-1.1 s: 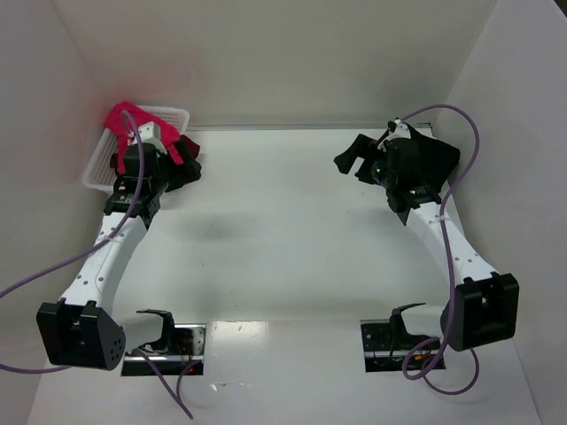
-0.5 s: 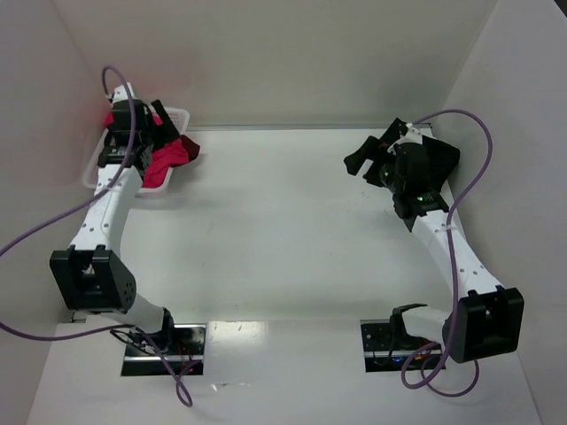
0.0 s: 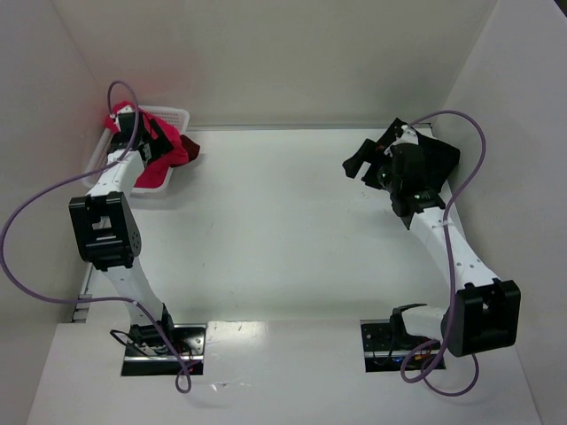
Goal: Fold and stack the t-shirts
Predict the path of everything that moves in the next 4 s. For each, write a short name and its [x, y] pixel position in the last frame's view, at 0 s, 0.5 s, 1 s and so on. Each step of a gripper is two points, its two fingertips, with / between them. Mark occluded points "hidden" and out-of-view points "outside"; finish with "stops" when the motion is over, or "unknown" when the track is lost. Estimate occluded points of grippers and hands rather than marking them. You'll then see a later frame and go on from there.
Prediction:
bright pink t-shirt: [147, 144] [147, 144] [159, 135] [177, 121] [186, 119] [183, 131] [142, 104] [142, 131] [144, 143]
dark maroon t-shirt: [158, 155] [158, 155] [164, 156] [174, 157] [178, 160] [174, 165] [149, 130] [155, 158] [160, 168]
robot's left gripper: [143, 163]/[166, 148] [138, 170]/[154, 157] [151, 165]/[151, 165] [150, 130]/[150, 130] [187, 86]/[187, 86] [154, 72]/[154, 72] [86, 26]/[86, 26] [74, 45]/[74, 45] [84, 81]/[113, 65]
robot's right gripper: [345, 163]/[370, 172] [344, 167]/[368, 176] [343, 167]/[368, 177] [343, 143]/[368, 152] [347, 130]/[373, 137] [348, 145]/[374, 152] [345, 150]/[371, 158] [343, 152]/[369, 161] [342, 154]/[368, 163]

